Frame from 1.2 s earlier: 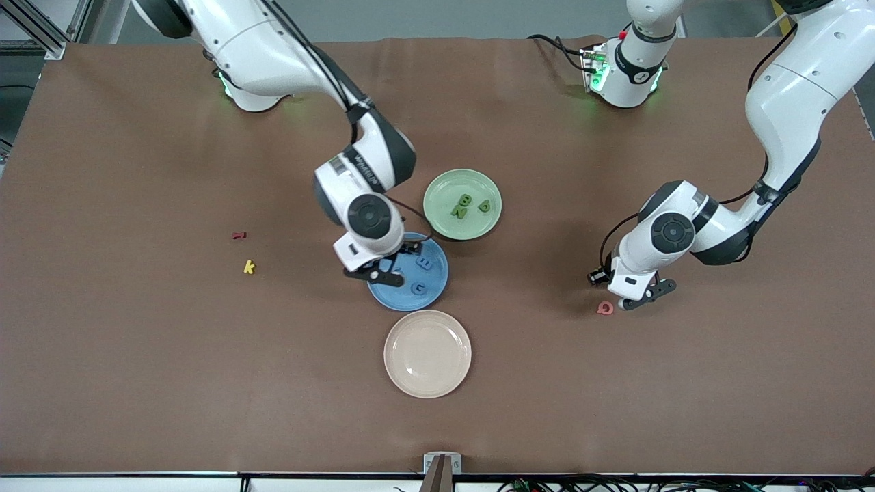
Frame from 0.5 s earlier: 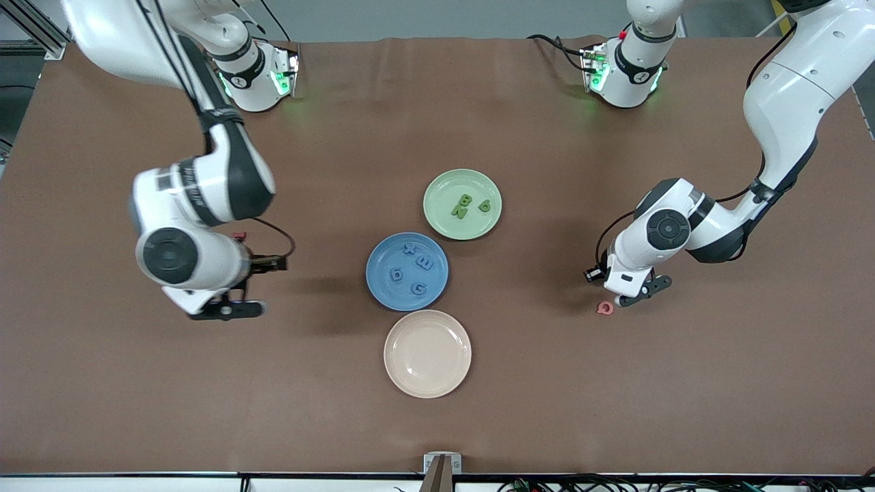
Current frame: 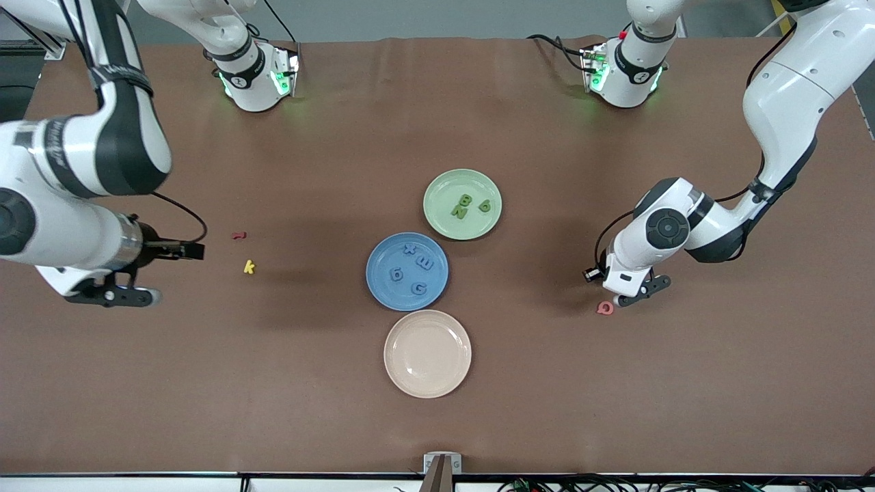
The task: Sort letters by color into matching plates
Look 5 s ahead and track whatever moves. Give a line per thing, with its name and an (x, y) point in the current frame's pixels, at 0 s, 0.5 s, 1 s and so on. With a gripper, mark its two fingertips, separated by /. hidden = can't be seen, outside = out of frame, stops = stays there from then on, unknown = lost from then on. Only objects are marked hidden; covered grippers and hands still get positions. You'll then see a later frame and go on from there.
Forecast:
robot's left gripper: (594, 277)/(602, 273) (576, 275)/(584, 270) (535, 258)/(543, 253) (486, 229)/(494, 223) (468, 223)/(475, 216) (465, 225)/(478, 213) (461, 244)/(486, 221) (475, 273)/(504, 251) (500, 296)/(531, 274) (529, 313)/(563, 293) (590, 309)/(632, 293)
robot's right gripper: (153, 252)/(200, 255) (87, 224)/(139, 230) (85, 222)/(138, 227) (73, 225)/(126, 228) (67, 225)/(120, 228) (57, 187)/(112, 190) (45, 157)/(103, 160) (44, 161)/(102, 160) (40, 162)/(98, 162) stops

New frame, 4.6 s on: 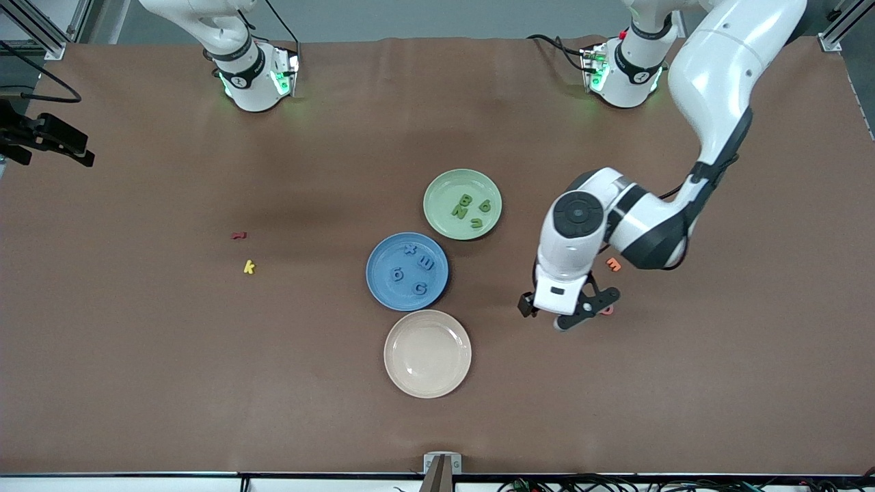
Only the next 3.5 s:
robot's left gripper: (534, 313)/(568, 294) (602, 307)/(645, 293) (655, 276)/(706, 267) (685, 218)/(740, 209) (713, 170)/(771, 163) (727, 138)/(787, 132) (745, 136)/(805, 127) (734, 136)/(792, 129)

